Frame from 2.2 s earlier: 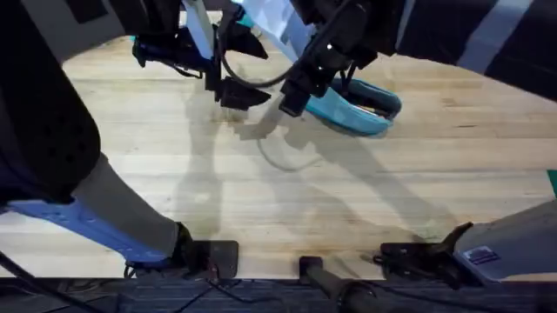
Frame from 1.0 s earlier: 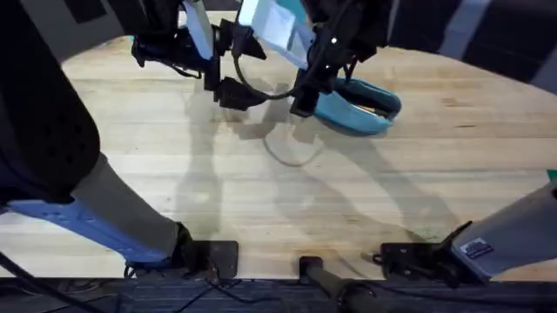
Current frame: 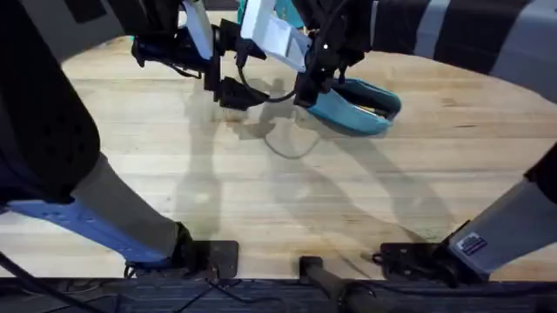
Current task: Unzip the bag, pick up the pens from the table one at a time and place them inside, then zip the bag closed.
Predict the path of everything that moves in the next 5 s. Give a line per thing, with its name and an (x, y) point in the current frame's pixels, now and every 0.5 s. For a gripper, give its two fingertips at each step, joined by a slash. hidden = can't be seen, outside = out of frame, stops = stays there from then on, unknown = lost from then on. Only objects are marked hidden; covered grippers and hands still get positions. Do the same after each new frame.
robot's left gripper: (266, 58)/(269, 93) (266, 58)/(269, 93) (266, 58)/(269, 93) (266, 58)/(269, 93) (266, 58)/(269, 93) (266, 58)/(269, 93) (264, 59)/(267, 94) (270, 58)/(272, 92) (286, 67)/(287, 98) (309, 65)/(309, 96) (316, 77)/(316, 93)
robot's right gripper: (301, 94)/(307, 70) (302, 83)/(303, 78) (301, 78)/(301, 78) (302, 76)/(302, 76) (307, 74)/(307, 74) (307, 68)/(307, 68) stops

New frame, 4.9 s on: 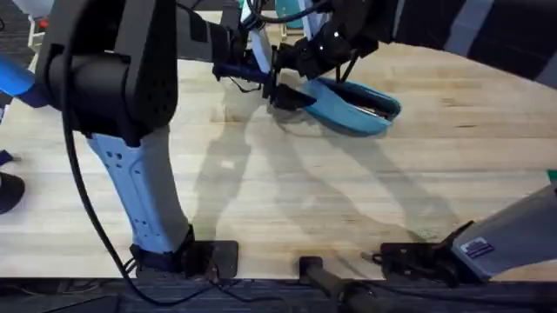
robot's left gripper: (317, 73)/(317, 97) (317, 85)/(317, 85) (317, 85)/(317, 86) (317, 86)/(317, 86) (318, 85)/(318, 85) (318, 84)/(318, 84) (319, 83)/(319, 84) (317, 85)/(317, 85) stops
robot's right gripper: (309, 67)/(309, 67) (310, 67)/(310, 67) (316, 68)/(316, 68) (324, 76)/(324, 76) (330, 71)/(330, 71) (332, 73)/(332, 73) (351, 79)/(351, 79) (377, 99)/(377, 99) (410, 104)/(410, 104) (434, 118)/(434, 118) (435, 129)/(435, 129)

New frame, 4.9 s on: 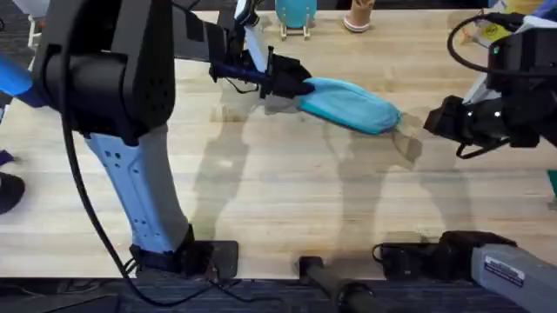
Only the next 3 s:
robot's left gripper: (314, 84)/(314, 84) (314, 84)/(314, 84) (314, 84)/(314, 84) (313, 69)/(313, 97) (303, 64)/(310, 89) (284, 67)/(298, 97) (258, 79)/(288, 104)
robot's right gripper: (436, 129)/(436, 129) (409, 117)/(429, 122) (382, 92)/(427, 92) (380, 93)/(425, 92) (380, 93)/(425, 92) (381, 95)/(426, 93) (389, 99)/(437, 88)

